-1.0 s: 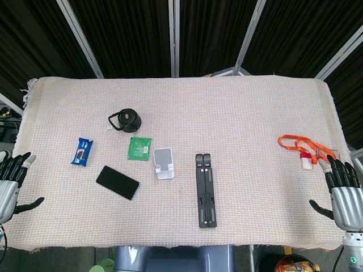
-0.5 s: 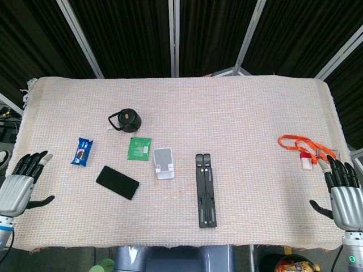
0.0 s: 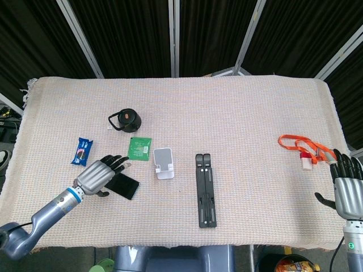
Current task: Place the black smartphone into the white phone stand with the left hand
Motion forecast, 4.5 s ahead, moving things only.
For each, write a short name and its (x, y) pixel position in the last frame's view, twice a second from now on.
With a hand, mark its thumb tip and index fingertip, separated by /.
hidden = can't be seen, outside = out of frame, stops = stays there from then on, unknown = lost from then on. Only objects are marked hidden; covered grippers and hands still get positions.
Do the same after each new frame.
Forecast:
black smartphone: (117, 182) (117, 182) (117, 182) (117, 182) (119, 176) (133, 155) (149, 153) (156, 150) (156, 151) (157, 153)
left robot hand: (108, 193)/(130, 164) (113, 194)/(133, 173) (110, 193)/(129, 173) (112, 193)/(130, 175) (113, 186)/(130, 169) (127, 163)/(147, 154) (139, 158)/(159, 147) (143, 153)/(163, 142) (143, 154)/(164, 143) (144, 155)/(167, 145)
right robot hand: (316, 193)/(327, 153) (319, 194)/(332, 153) (320, 194)/(333, 153) (321, 194)/(335, 153) (321, 194)/(334, 153) (323, 194)/(337, 152) (329, 194)/(345, 153) (332, 194)/(350, 153) stops

